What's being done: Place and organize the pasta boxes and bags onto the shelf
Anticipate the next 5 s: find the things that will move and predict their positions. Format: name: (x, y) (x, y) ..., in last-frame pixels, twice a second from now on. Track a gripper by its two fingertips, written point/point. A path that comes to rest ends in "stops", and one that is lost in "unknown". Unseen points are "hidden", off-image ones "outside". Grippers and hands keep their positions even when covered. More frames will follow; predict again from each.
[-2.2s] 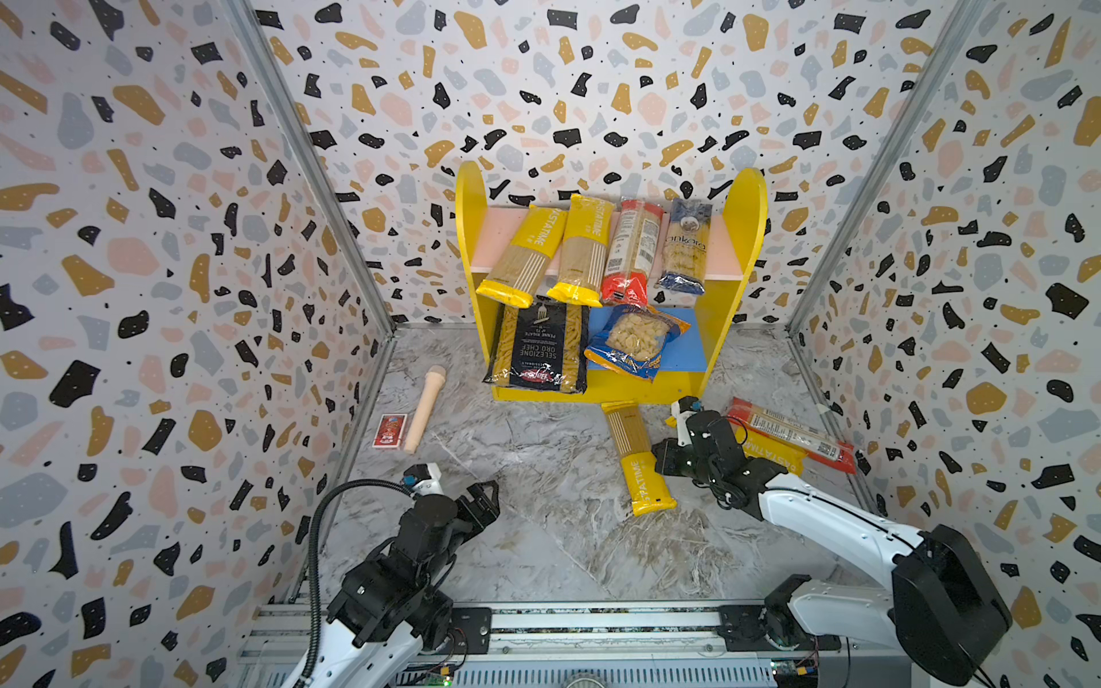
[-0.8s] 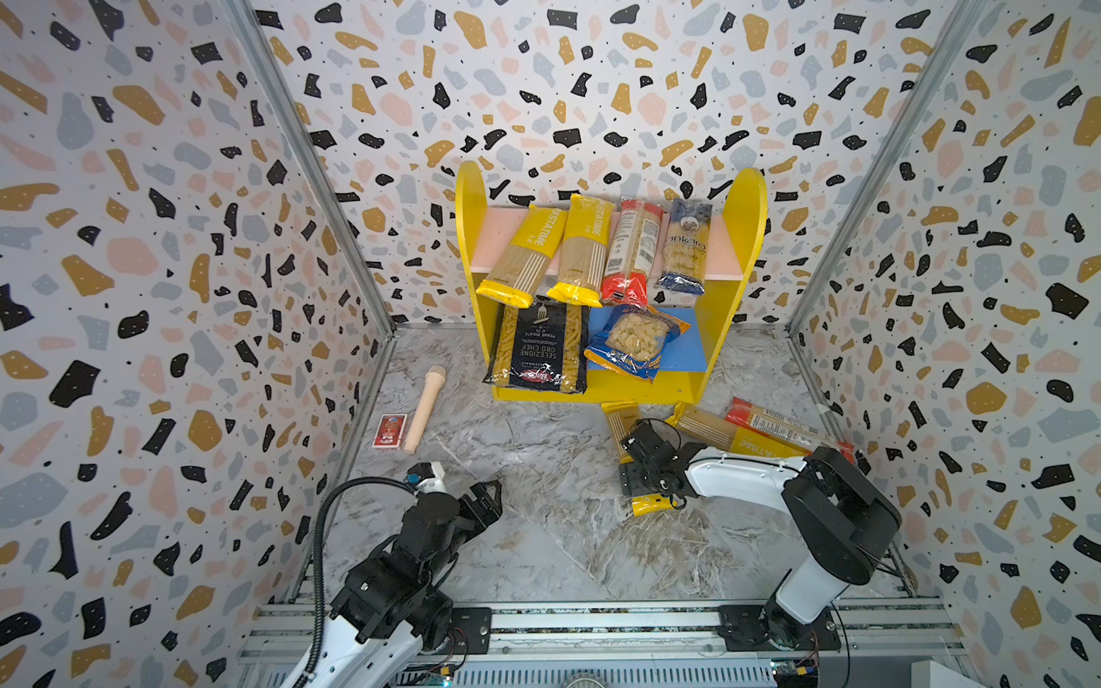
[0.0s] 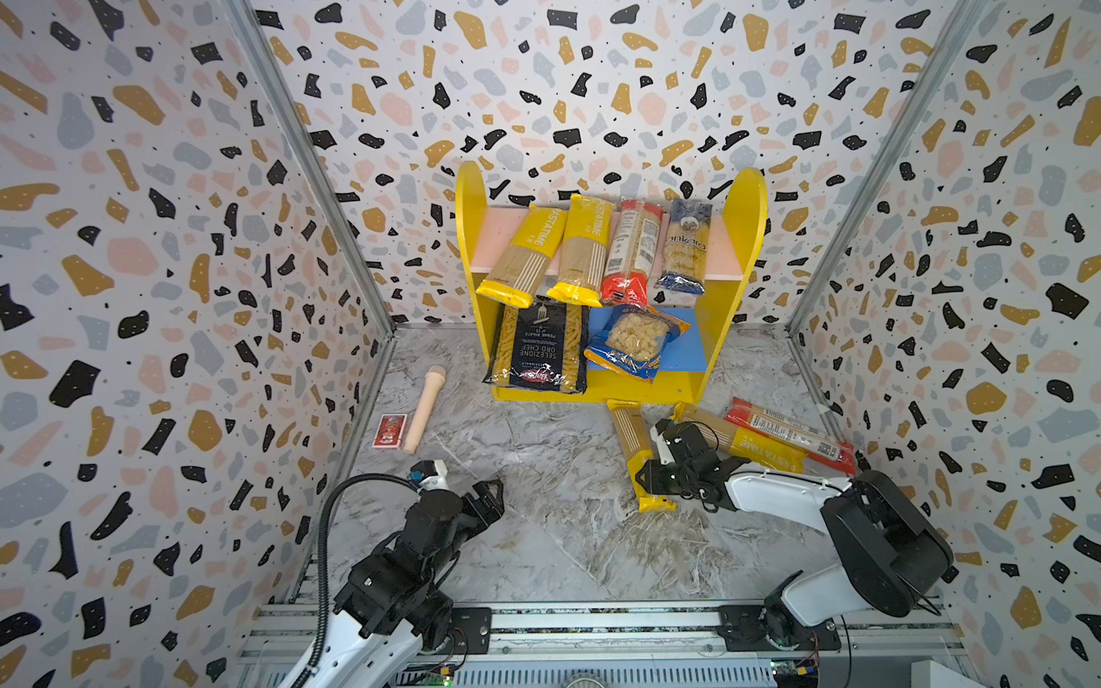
yellow spaghetti bag: (640, 456) (643, 451) (640, 435) (639, 409) (638, 397) (636, 392) (633, 392) stops
robot's left gripper: (468, 505)/(501, 483) (467, 501)/(500, 480) (467, 493)/(501, 472) (472, 481)/(507, 460) (475, 471)/(512, 452) stops
robot's right gripper: (638, 477)/(648, 477) (639, 470)/(648, 472) (637, 450)/(645, 452) (632, 423)/(640, 426) (635, 410)/(642, 413) (634, 404)/(641, 408) (631, 400)/(642, 407) (626, 389)/(642, 396) (636, 433)/(651, 435) (640, 453)/(649, 453) (635, 447)/(644, 447)

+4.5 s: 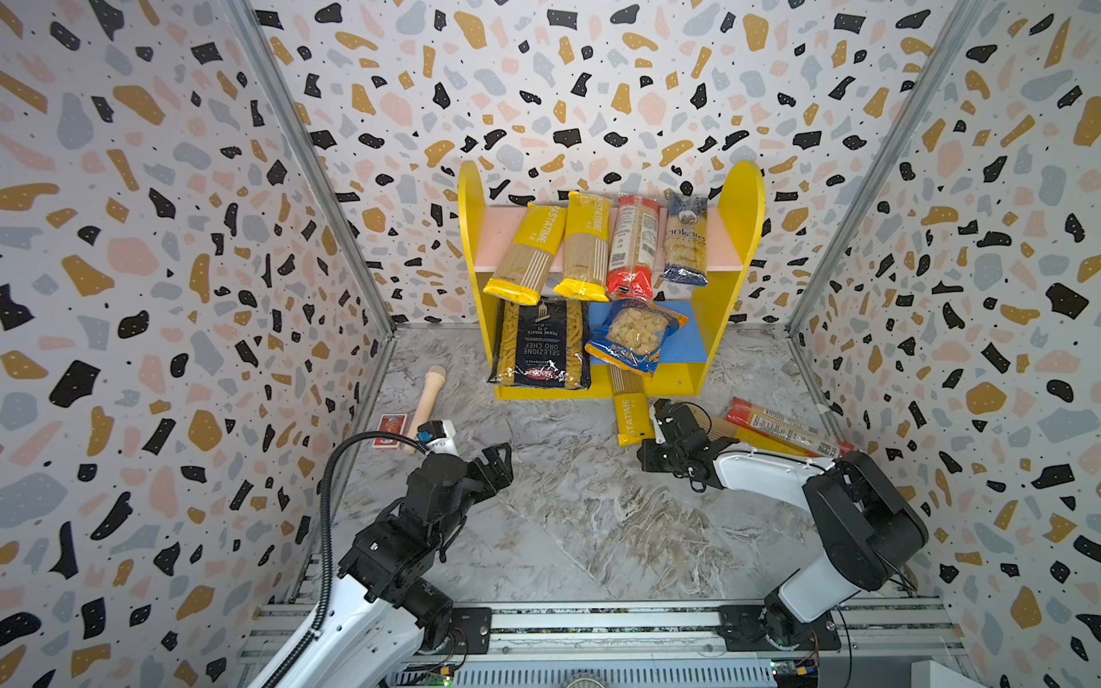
robot's right gripper: (640, 453)/(649, 453) (635, 447)/(644, 447) (630, 428)/(639, 429) (628, 419)/(638, 420) (645, 418)/(672, 421) (722, 427)/(754, 440) (746, 428)/(776, 445) (750, 433)/(779, 450) (748, 432)/(777, 449) (747, 425)/(775, 442) (728, 436)/(757, 449)

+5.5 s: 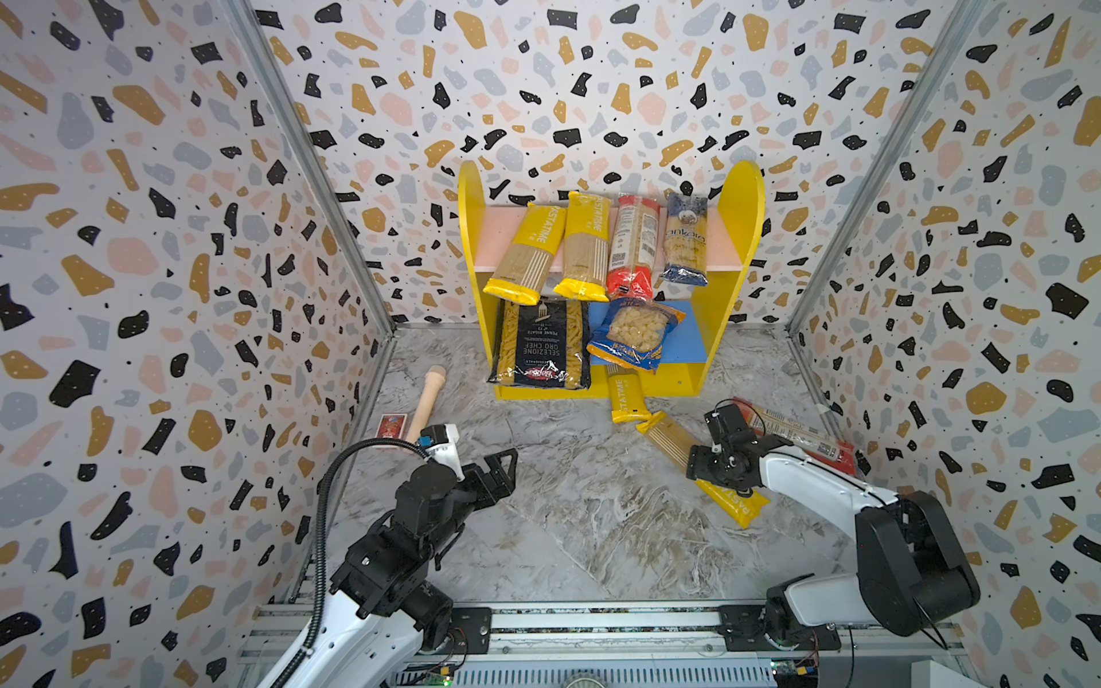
yellow spaghetti bag: (702, 468) (698, 473) (698, 473) (691, 476) (685, 478) (685, 478) (688, 477) (689, 464) (682, 439) (668, 403) (659, 388)
robot's left gripper: (480, 466)/(515, 452) (478, 466)/(513, 453) (478, 466)/(513, 453) (476, 468)/(512, 454) (474, 471)/(510, 458) (473, 472)/(509, 460) (474, 472)/(511, 460) (470, 470)/(507, 457) (468, 460)/(506, 446) (471, 442)/(513, 428) (478, 430)/(522, 417)
robot's right gripper: (690, 467)/(722, 476) (701, 460)/(737, 468) (695, 474)/(738, 483) (672, 493)/(714, 497) (673, 511)/(717, 511) (674, 502)/(709, 504) (682, 500)/(692, 501) (684, 490)/(692, 493) (674, 455)/(681, 459) (661, 416)/(668, 419) (657, 399)/(663, 403)

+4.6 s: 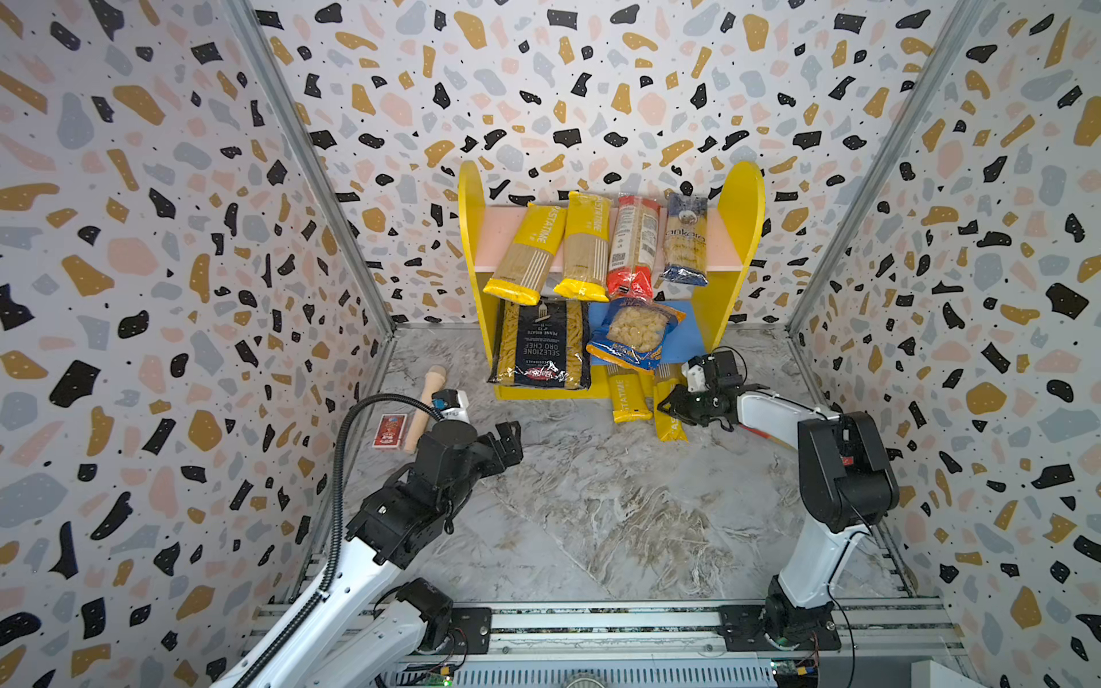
yellow spaghetti bag: (664, 394) (657, 385) (652, 382) (649, 375) (647, 373) (647, 370) stops
robot's right gripper: (660, 406)/(667, 410) (655, 397)/(661, 401) (651, 390)/(655, 395) (649, 380)/(652, 386) (643, 376)/(645, 382) (642, 375)/(644, 381) (642, 363)/(644, 370) (642, 362)/(646, 376) (646, 381)/(653, 391) (658, 405)/(664, 409) (652, 414)/(663, 420)

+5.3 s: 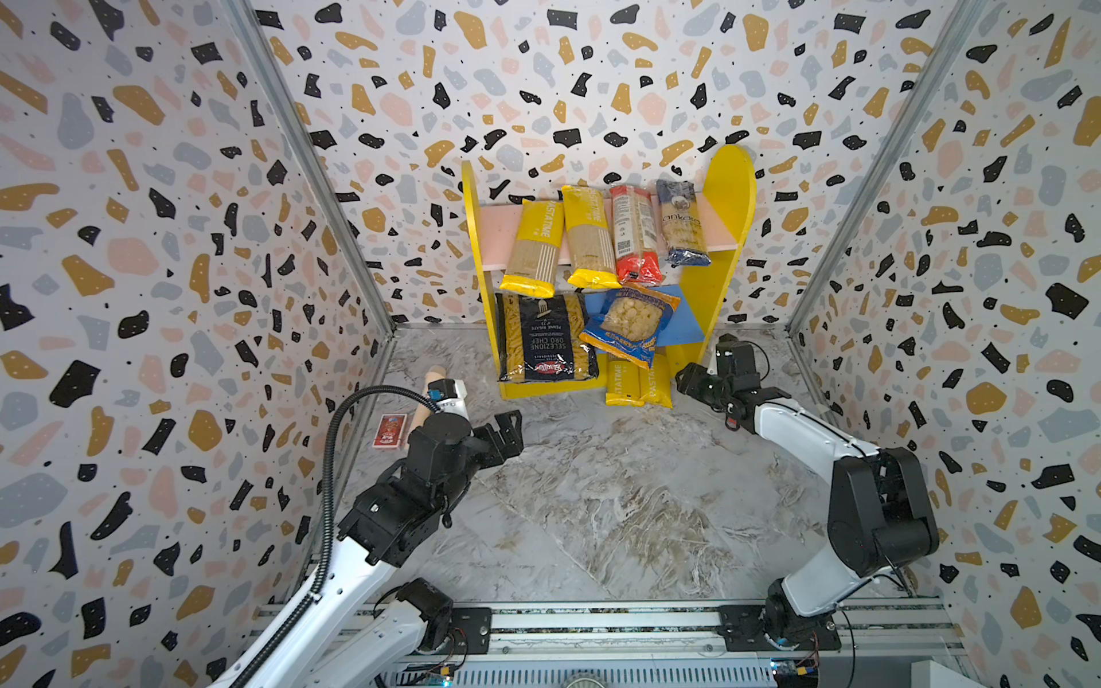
robot's right gripper: (678, 376)/(697, 386) (686, 361)/(708, 370) (690, 356)/(711, 365) (690, 352)/(709, 359) (692, 355)/(700, 358) (694, 359)/(694, 359) (703, 333)/(724, 340) (701, 307)/(724, 314) (699, 295)/(722, 300) (706, 297)/(713, 298) (707, 299)/(712, 300)

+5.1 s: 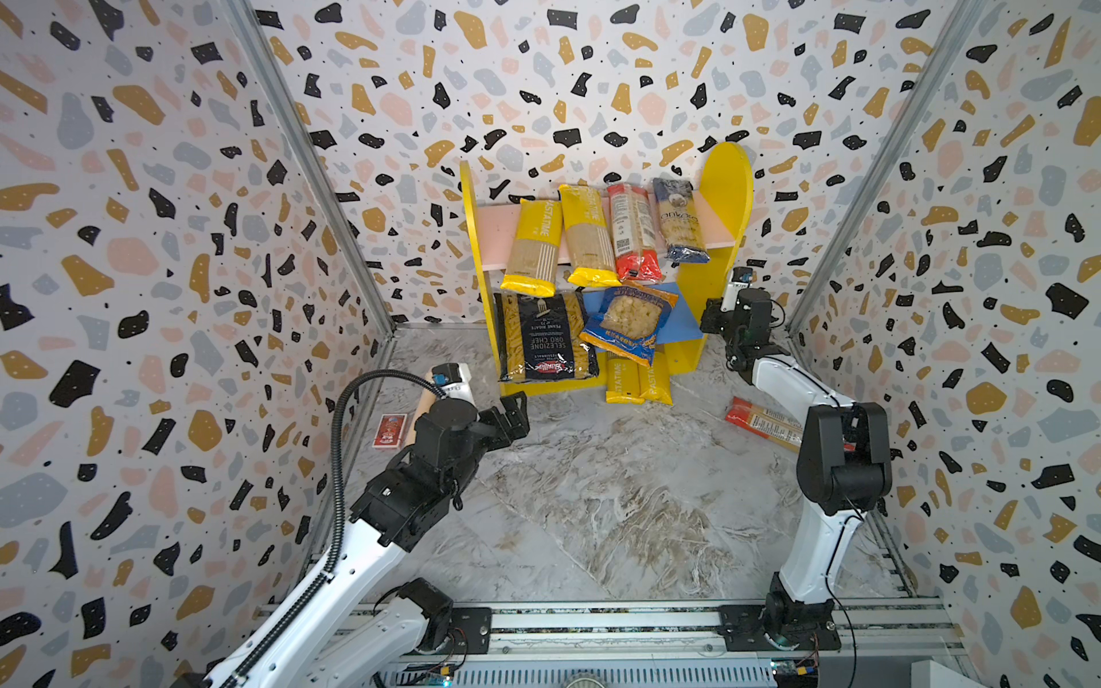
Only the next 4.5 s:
red spaghetti bag: (790, 435) (790, 435) (790, 435) (790, 435) (790, 435) (790, 435) (790, 435) (788, 437) (772, 451) (772, 451)
robot's left gripper: (478, 408)/(522, 395) (471, 411)/(515, 396) (461, 419)/(505, 405) (465, 432)/(508, 421) (483, 438)/(524, 430) (488, 437)/(528, 429) (488, 439)/(529, 432) (487, 440)/(528, 433) (482, 443)/(523, 437) (479, 444)/(520, 438)
robot's right gripper: (707, 300)/(712, 301) (708, 313)/(713, 313) (707, 325)/(712, 326) (733, 334)/(760, 341) (768, 400)/(795, 414) (788, 393)/(813, 409) (782, 405)/(806, 421) (768, 413)/(792, 429) (737, 428)/(762, 442) (753, 415)/(779, 430)

